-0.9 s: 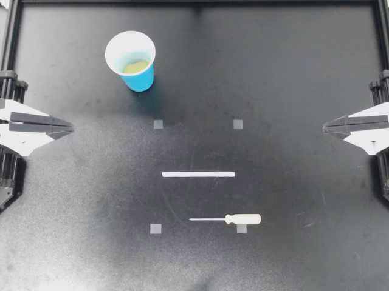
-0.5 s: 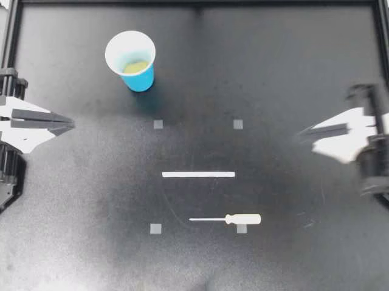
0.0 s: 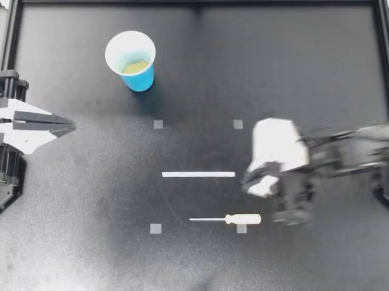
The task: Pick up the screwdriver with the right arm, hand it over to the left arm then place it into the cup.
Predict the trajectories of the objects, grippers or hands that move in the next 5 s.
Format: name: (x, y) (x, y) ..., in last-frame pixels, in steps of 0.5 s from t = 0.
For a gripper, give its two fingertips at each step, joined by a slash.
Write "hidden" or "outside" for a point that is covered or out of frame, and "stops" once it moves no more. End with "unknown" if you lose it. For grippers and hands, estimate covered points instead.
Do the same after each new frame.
yellow-handled screwdriver: (229, 219) (229, 219) (229, 219) (228, 216) (221, 216) (201, 171) (189, 155) (180, 149) (170, 144) (158, 132) (136, 74)
robot's left gripper: (68, 125)/(68, 129) (69, 127)/(69, 130) (69, 127)/(69, 130) (70, 127)/(69, 131) (93, 112)/(92, 154) (126, 116)/(125, 157) (155, 115)/(154, 157) (157, 126)/(156, 148) (156, 134)/(156, 137) (146, 123)/(146, 126) (118, 57)/(119, 59)
robot's right gripper: (249, 188)/(248, 175) (235, 220)/(233, 188) (235, 225)/(233, 194) (233, 219)/(232, 205) (229, 217)/(229, 212) (209, 173)/(209, 168) (186, 151)/(186, 145) (182, 145)/(182, 140) (180, 147)/(181, 140) (189, 155)/(192, 115) (240, 145)/(240, 103)

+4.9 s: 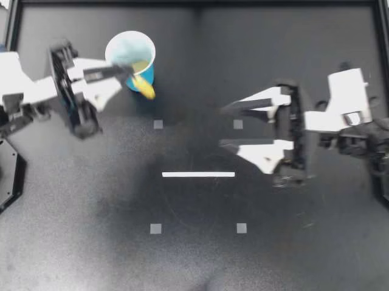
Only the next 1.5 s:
yellow-handled screwdriver: (139, 82) (121, 42) (123, 54) (125, 65)
robot's left gripper: (122, 67)/(123, 69) (111, 31)/(113, 33) (109, 19)/(126, 42) (135, 82)/(141, 112)
robot's right gripper: (233, 147)/(234, 105) (245, 145)/(245, 103) (244, 145)/(244, 103) (242, 146)/(242, 105)

